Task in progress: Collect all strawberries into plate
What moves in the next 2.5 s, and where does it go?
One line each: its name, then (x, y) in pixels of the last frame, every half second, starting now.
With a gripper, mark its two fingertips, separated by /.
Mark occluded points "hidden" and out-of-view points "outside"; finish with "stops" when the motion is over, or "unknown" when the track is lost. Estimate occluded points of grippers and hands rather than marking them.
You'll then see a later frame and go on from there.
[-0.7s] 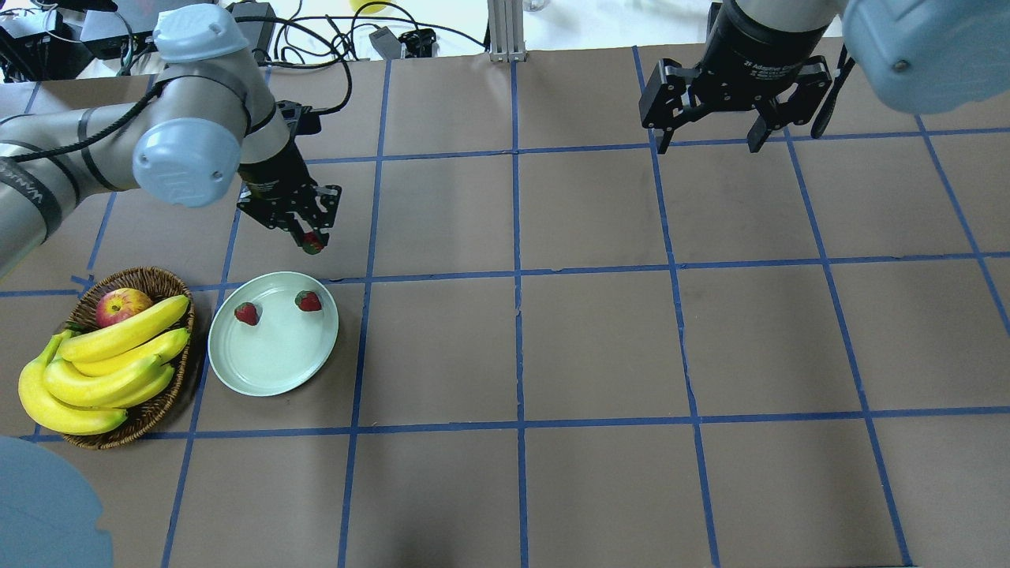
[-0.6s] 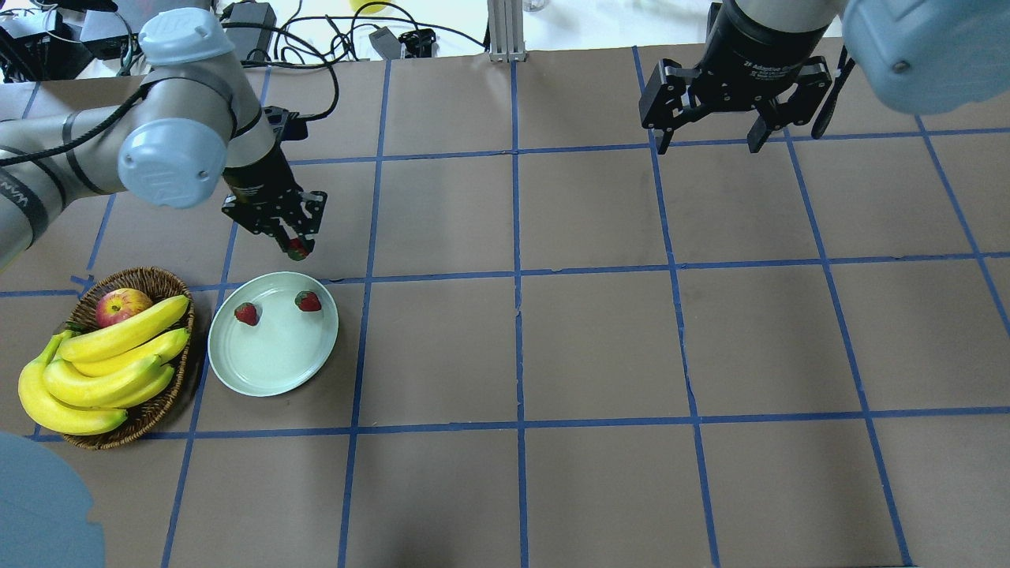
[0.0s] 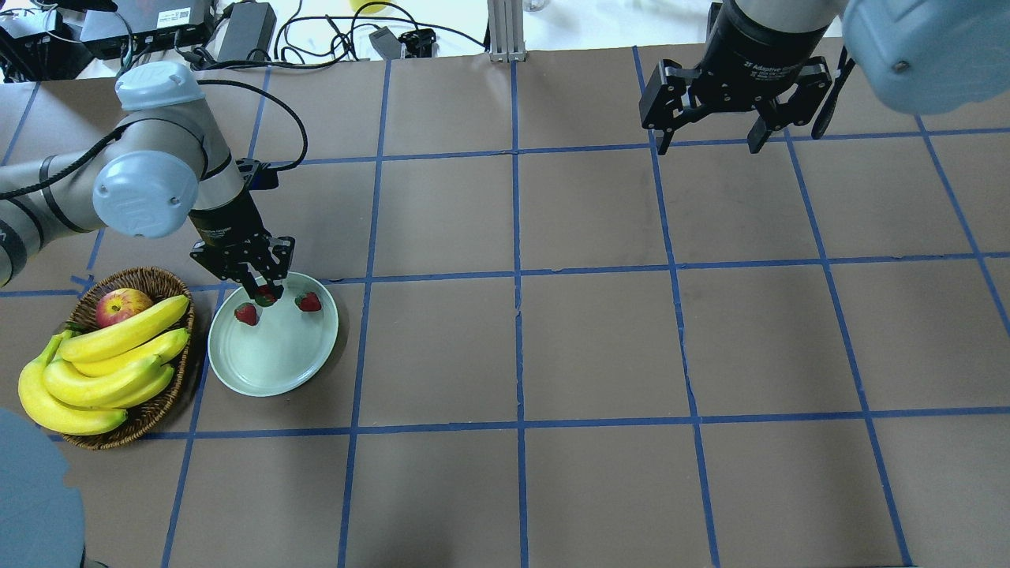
red strawberry: (267, 293) (274, 316) stops
robot's left gripper: (260, 294)/(281, 293) (234, 266)/(290, 264) (212, 190)/(278, 181) (188, 146)/(263, 132) (190, 151)/(269, 141) (203, 164)/(282, 158)

